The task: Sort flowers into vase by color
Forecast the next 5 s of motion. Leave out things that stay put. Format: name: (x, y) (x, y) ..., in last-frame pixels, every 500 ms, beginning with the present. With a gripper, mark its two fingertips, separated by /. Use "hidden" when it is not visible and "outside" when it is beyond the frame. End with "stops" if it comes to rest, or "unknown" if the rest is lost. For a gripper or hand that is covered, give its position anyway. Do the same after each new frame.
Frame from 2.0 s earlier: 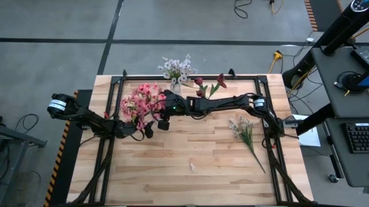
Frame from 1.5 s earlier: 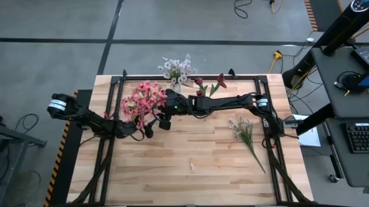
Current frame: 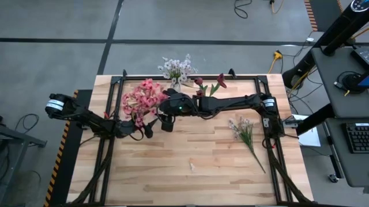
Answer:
robot's right gripper: (154, 114)/(155, 107) (154, 115)/(155, 108) (156, 114)/(157, 107) (157, 115)/(158, 108) (157, 114)/(158, 107) (158, 114)/(159, 107) (166, 116)/(167, 109) (169, 116)/(170, 109) (171, 115)/(172, 107) (175, 123)/(176, 116) (171, 123)/(172, 119)

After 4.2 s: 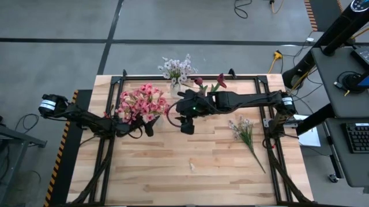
robot's left gripper: (154, 108)/(160, 116) (154, 108)/(160, 116) (155, 109)/(160, 117) (155, 110)/(160, 117) (155, 110)/(160, 117) (156, 111)/(161, 118) (156, 113)/(161, 120) (156, 113)/(161, 122) stops
robot's right gripper: (175, 118)/(176, 111) (172, 125)/(173, 119) (170, 123)/(171, 120) (167, 124)/(168, 121) (162, 129)/(162, 126) (156, 125)/(157, 124) stops

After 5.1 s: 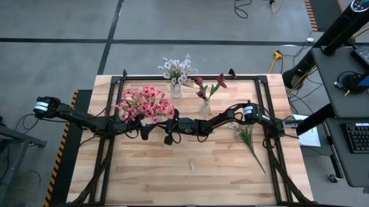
pink flower bouquet: (146, 105) (146, 113) (147, 121) stops

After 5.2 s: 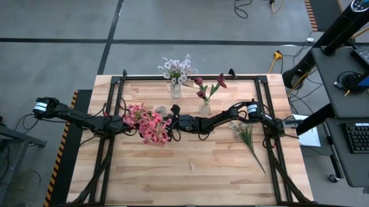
robot's right gripper: (157, 120)/(157, 119) (157, 121)/(157, 120) (164, 122)/(164, 121) (164, 117)/(165, 113) (161, 116)/(164, 106) (159, 119)/(161, 107) (159, 114)/(162, 103) (159, 116)/(161, 105) (159, 115)/(161, 104) (157, 114)/(159, 104) (157, 113)/(158, 105)

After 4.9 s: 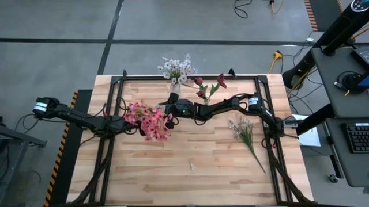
pink flower bouquet: (148, 120) (145, 109) (147, 107) (147, 106) (146, 106) (146, 106) (145, 106) (146, 103) stops
robot's left gripper: (154, 112)/(158, 119) (155, 117)/(159, 125) (155, 135)/(155, 142) (151, 135)/(152, 142) (137, 127)/(141, 135) (124, 121)/(129, 129) (115, 102)/(120, 110) (112, 98)/(118, 106) stops
robot's right gripper: (157, 114)/(158, 105) (156, 113)/(158, 105) (156, 116)/(158, 108) (157, 116)/(158, 108) (157, 116)/(159, 109) (157, 119)/(158, 111) (157, 121)/(158, 113) (157, 120)/(159, 111) (158, 120)/(160, 110) (162, 118)/(163, 109) (165, 120)/(166, 110)

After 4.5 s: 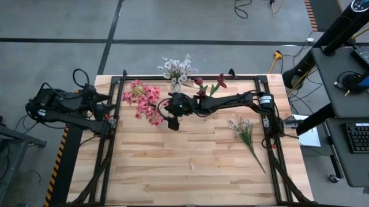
small white flower sprig with long green stem: (245, 136) (245, 136) (245, 136) (245, 136) (245, 136) (245, 136) (244, 136) (242, 138) (237, 139) (227, 141) (218, 145)
robot's left gripper: (112, 97)/(118, 105) (114, 96)/(119, 104) (113, 90)/(119, 100) (114, 88)/(120, 98) (114, 88)/(120, 98) (113, 85)/(119, 95) (111, 81)/(118, 91) (111, 80)/(118, 90) (107, 72)/(113, 81) (113, 62)/(119, 73) (126, 78)/(128, 91)
robot's right gripper: (162, 118)/(163, 109) (165, 120)/(166, 110) (182, 131)/(183, 121) (220, 143)/(223, 135) (236, 139)/(244, 132) (242, 139)/(251, 134) (244, 142)/(253, 138) (242, 143)/(246, 141) (239, 143)/(239, 143) (229, 145)/(229, 145) (219, 155)/(219, 154)

